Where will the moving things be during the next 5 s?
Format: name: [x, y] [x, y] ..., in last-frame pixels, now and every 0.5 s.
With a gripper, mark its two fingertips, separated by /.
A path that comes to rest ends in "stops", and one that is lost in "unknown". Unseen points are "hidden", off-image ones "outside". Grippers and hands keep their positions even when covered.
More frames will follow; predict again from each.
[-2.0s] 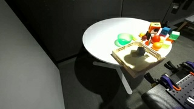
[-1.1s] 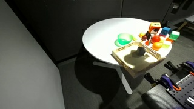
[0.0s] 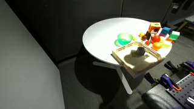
gripper: [185, 10]/[174, 14] [185, 11]/[174, 15] [185, 11]/[174, 15] [185, 11]/[174, 15] [184, 12]/[174, 16] [181, 15]/[174, 17] [177, 17]/[177, 17] [179, 16]/[175, 17] [183, 13]/[173, 16] [183, 11]/[173, 16] [181, 10]/[170, 15]

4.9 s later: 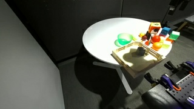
gripper: [182, 11]/[171, 15] [179, 9]/[168, 13] [176, 5]/[165, 9] [171, 0]/[161, 4] outside/[160, 3] outside/[164, 2] outside/[167, 2] outside/[168, 1] outside/[164, 2] outside outside

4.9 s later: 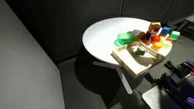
gripper: outside outside [171, 1]/[160, 3] [170, 5]/[159, 7] [170, 7]/[160, 9] [168, 7]/[159, 9] [167, 9]/[157, 11] [167, 9]/[157, 12] [164, 16]/[155, 19] [162, 20]/[153, 23] [161, 19]/[152, 21]

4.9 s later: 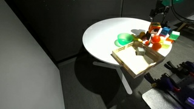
gripper: [162, 19]/[152, 22] [161, 19]/[150, 20] [160, 20]/[149, 20] [159, 19]/[149, 19] [159, 21]/[149, 21] [162, 20]/[151, 20] [163, 22]/[152, 22] [163, 23]/[152, 23] [163, 25]/[152, 25] [163, 24]/[152, 24] [163, 24]/[152, 23]

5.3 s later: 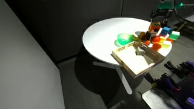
orange soft number cube: [155, 28] [155, 28] [155, 28] [155, 28] [154, 28] [154, 28] [154, 28] [154, 27] [155, 26] [155, 24] [155, 22]
gripper: [163, 23]/[152, 23] [163, 23]/[152, 23] [163, 25]/[152, 25] [160, 26]/[153, 26] [157, 26]/[156, 26] [156, 26]/[156, 26] [156, 26]/[156, 26] [157, 25]/[156, 25] [157, 23]/[156, 23] [157, 21]/[157, 21] [157, 19]/[157, 19]

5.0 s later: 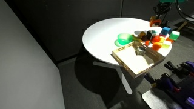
orange soft number cube: [155, 22] [155, 21] [155, 22] [155, 22] [155, 22] [152, 21] [149, 21] [148, 21] [147, 21] [146, 21] [145, 22]
gripper: [157, 19]/[157, 19] [158, 18]/[157, 18] [157, 19]/[157, 19] [157, 19]/[157, 19] [157, 19]/[157, 19] [155, 18]/[155, 18] [152, 18]/[152, 18] [151, 17]/[151, 17] [150, 17]/[150, 17] [150, 17]/[150, 17] [149, 18]/[149, 18]

